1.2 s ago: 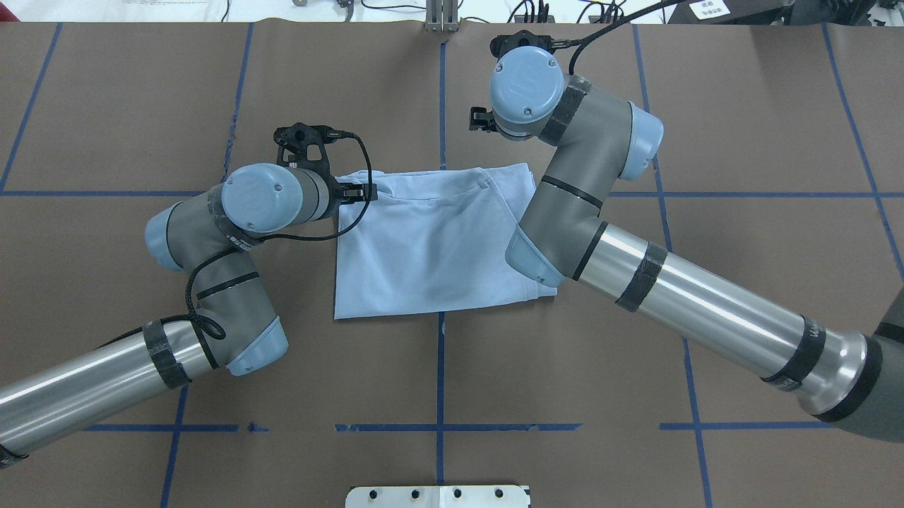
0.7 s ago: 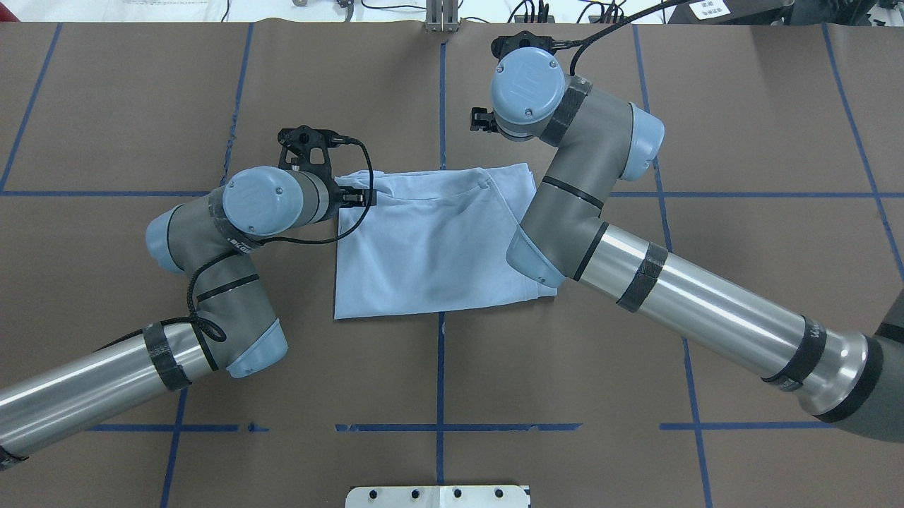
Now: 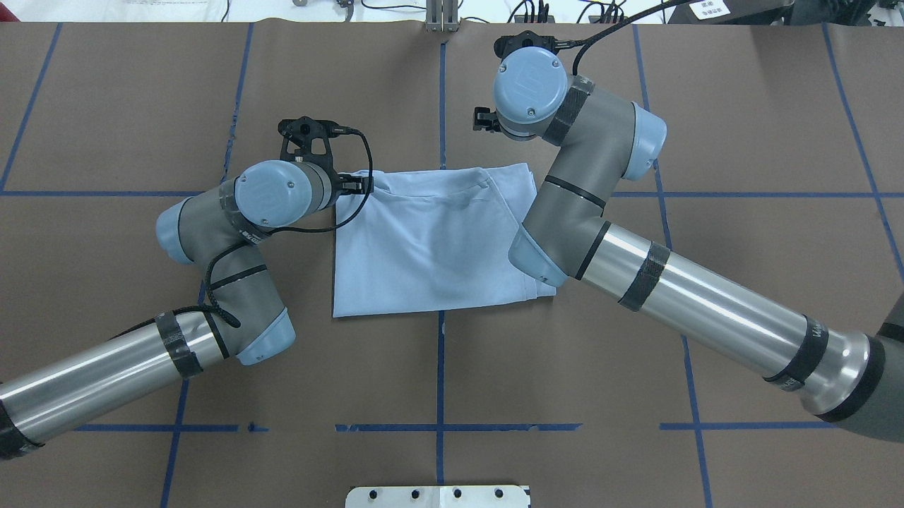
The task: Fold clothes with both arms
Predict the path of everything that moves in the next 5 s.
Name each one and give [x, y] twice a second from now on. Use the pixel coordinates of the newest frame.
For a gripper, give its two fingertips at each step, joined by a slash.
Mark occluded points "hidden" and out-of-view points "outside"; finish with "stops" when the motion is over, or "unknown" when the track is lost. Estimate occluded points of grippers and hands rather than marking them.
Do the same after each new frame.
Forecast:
robot's left gripper: [313, 180]/[360, 182] [293, 159]/[340, 159] [300, 155]/[348, 155] [234, 144]/[291, 152] [30, 97]/[95, 122] outside outside outside stops
robot's right gripper: [495, 128]/[545, 129] [496, 128]/[546, 129] [501, 126]/[552, 128] [625, 101]/[680, 99] [835, 89]/[894, 81] outside outside outside outside stops

